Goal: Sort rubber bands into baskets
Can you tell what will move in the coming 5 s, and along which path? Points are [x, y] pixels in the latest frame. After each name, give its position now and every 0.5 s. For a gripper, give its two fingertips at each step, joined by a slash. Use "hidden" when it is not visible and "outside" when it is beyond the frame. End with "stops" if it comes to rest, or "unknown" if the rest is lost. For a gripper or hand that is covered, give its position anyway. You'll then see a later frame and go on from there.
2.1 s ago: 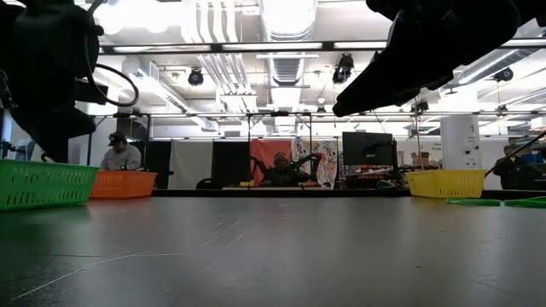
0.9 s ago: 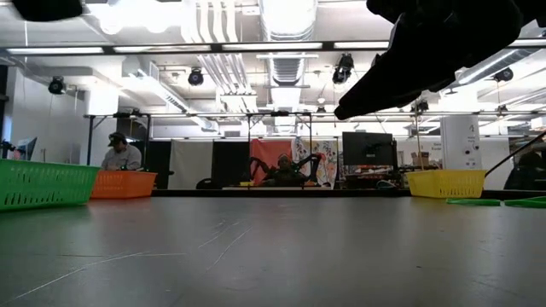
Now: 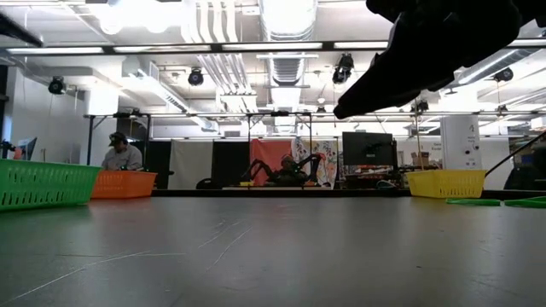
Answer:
black rubber band: hidden hidden hidden hidden hidden [54, 70] [49, 100] [45, 130] [47, 150] [43, 153] hidden
left gripper: [39, 45]/[42, 43] outside outside outside outside [52, 54]/[60, 52] [55, 83]/[62, 81] [58, 113]/[64, 110] [59, 131]/[66, 129] [46, 143]/[53, 142] [42, 129]/[48, 128]

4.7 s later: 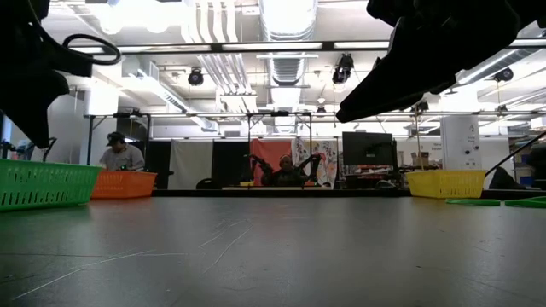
left gripper: [41, 148]/[48, 147] [43, 117]/[49, 115] outside outside outside outside outside outside outside outside outside

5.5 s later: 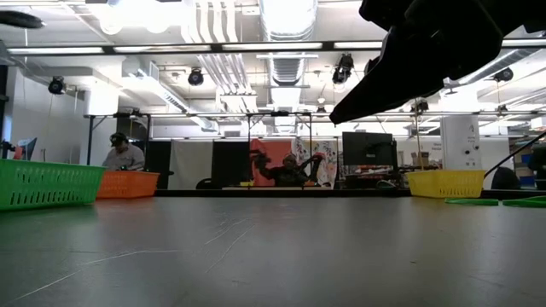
left gripper: [40, 26]/[43, 22] outside outside outside outside outside outside outside outside outside [72, 90]/[78, 86]
right gripper: [329, 117]/[334, 125] [332, 121]/[337, 128] [332, 122]/[338, 129] [330, 121]/[336, 129] [330, 121]/[336, 129] [332, 123]/[337, 131] [334, 127]/[340, 135] stops

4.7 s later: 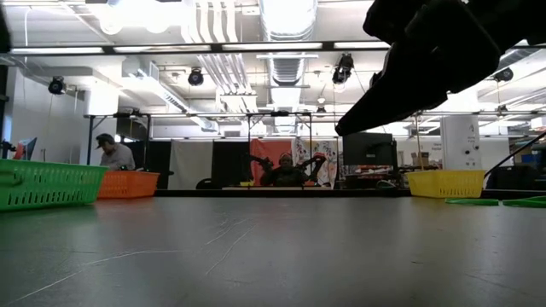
black rubber band: hidden [68, 104] [49, 119] [36, 138] [27, 149] hidden hidden hidden hidden hidden hidden
left gripper: outside [72, 90]/[78, 86] [52, 101]/[59, 99] [40, 129]/[48, 127] [38, 152]/[46, 151] [50, 167]/[58, 167] [56, 171]/[64, 171] [130, 91]/[142, 83] [210, 56]/[225, 40] [288, 59]/[298, 47] [328, 75]/[337, 65]
right gripper: [335, 129]/[340, 136] [336, 130]/[341, 137] [347, 145]/[353, 152] [337, 129]/[341, 140] [332, 118]/[334, 132] [337, 115]/[334, 131] [359, 136]/[360, 145] [409, 159]/[414, 161] [444, 178]/[451, 177] [463, 195]/[473, 193] [468, 206]/[477, 202]

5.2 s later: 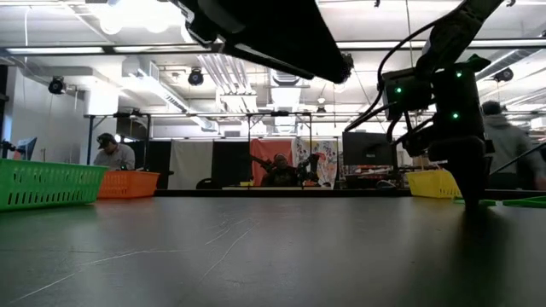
green rubber band: [474, 202] [427, 184] [340, 152] [287, 187] [278, 200] [278, 200] [278, 200] [278, 200] [278, 200] [284, 200] [270, 200]
left gripper: [340, 83]/[349, 73] [332, 96]/[370, 94] [333, 120]/[369, 117] [292, 146]/[316, 150] [207, 132]/[213, 127] [214, 122]/[220, 118] [257, 166]/[263, 165] [284, 183]/[295, 182] [288, 184]/[303, 182] [286, 200]/[300, 201] [270, 200]/[278, 200]
right gripper: [469, 210]/[477, 205] [424, 189]/[430, 188] [337, 151]/[343, 152] [284, 186]/[291, 186] [282, 189]/[289, 189] [332, 101]/[340, 106] [409, 119]/[415, 126] [410, 153]/[418, 160] [393, 169]/[399, 177] [375, 157]/[381, 165] [375, 158]/[381, 166]

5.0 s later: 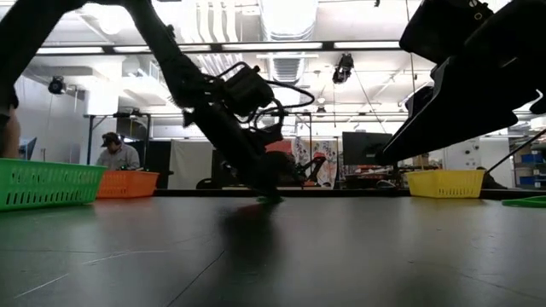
green rubber band: [270, 200] [185, 163] [138, 162] hidden hidden hidden hidden hidden hidden hidden hidden
left gripper: [270, 200]/[278, 200] [190, 160]/[196, 159] [137, 159]/[143, 159] [127, 177]/[133, 177] [136, 177]/[151, 177] [135, 155]/[149, 155] [165, 104]/[178, 101] [190, 68]/[200, 61] [214, 41]/[221, 31] [229, 18]/[233, 8] [230, 14]/[234, 4]
right gripper: [375, 158]/[381, 166] [373, 156]/[380, 165] [369, 150]/[375, 159] [364, 151]/[370, 159] [366, 153]/[372, 161] [360, 151]/[366, 160] [355, 165]/[363, 173] outside outside outside outside

